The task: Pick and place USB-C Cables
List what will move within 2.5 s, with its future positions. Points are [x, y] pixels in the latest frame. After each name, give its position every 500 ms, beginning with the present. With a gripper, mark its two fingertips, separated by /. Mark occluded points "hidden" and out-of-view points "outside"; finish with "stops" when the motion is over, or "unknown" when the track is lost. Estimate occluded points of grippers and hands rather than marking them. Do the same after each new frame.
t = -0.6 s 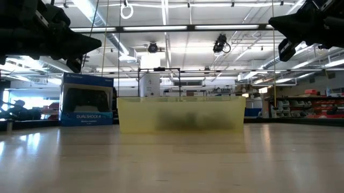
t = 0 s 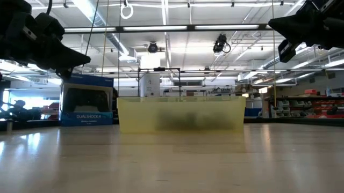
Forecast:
robot's left gripper: [90, 61]/[90, 61] [85, 43]/[85, 43] stops
robot's right gripper: [270, 23]/[269, 24] [269, 39]/[269, 40] stops

